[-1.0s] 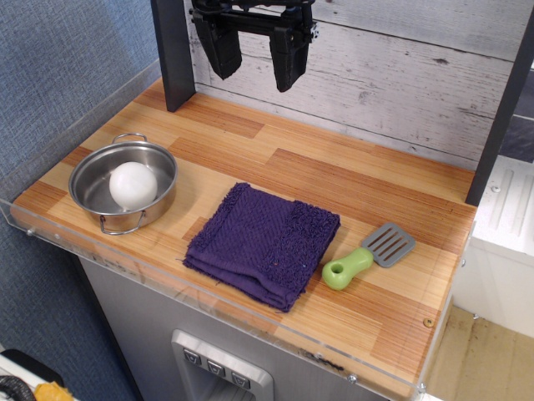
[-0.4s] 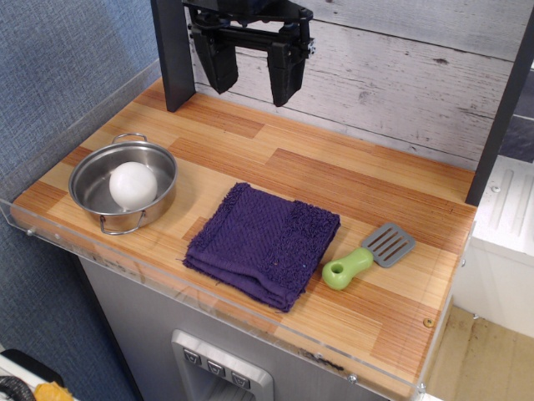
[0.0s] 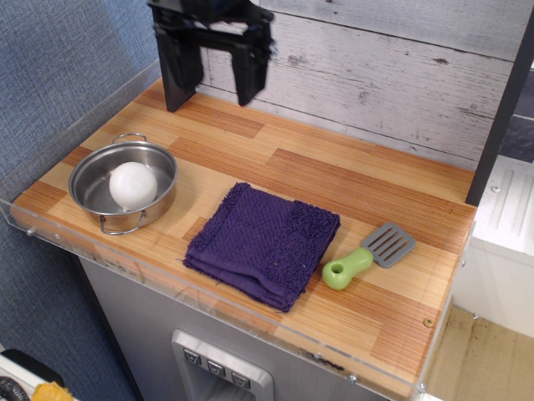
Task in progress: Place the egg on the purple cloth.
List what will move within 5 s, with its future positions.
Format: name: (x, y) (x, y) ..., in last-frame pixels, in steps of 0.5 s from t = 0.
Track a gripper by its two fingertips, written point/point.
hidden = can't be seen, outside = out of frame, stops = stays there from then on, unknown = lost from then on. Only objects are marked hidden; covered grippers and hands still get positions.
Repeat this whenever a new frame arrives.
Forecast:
white egg: (133, 185) (133, 185) (133, 185) (133, 185) (133, 185) (136, 185) (151, 185) (152, 167) (142, 118) (239, 82) (328, 133)
steel pot with two handles: (124, 185) (124, 185) (124, 185) (124, 185) (124, 185) (127, 187) (143, 192) (145, 184) stops
black robot gripper: (189, 89)/(246, 102) (162, 93)/(215, 108) (165, 126)/(212, 142) (147, 134)/(193, 150) (100, 146)/(147, 160) (101, 171)/(145, 187) (133, 190)/(174, 205) (135, 172)/(175, 186) (124, 125)/(169, 139) (212, 91)/(266, 106) (305, 141)/(350, 160)

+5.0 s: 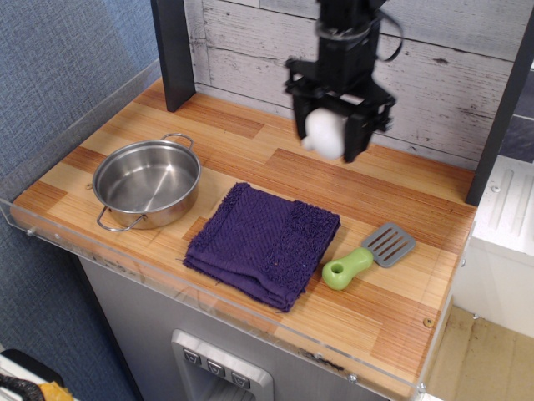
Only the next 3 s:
white egg: (328, 133) (291, 127) (290, 183) (290, 218) (268, 232) stops
black robot gripper: (305, 141)/(350, 160) (268, 135)/(315, 156) (267, 189)/(314, 211) (269, 213)/(316, 238) (251, 190)/(305, 215) (251, 124)/(309, 145) (239, 92)/(300, 116)

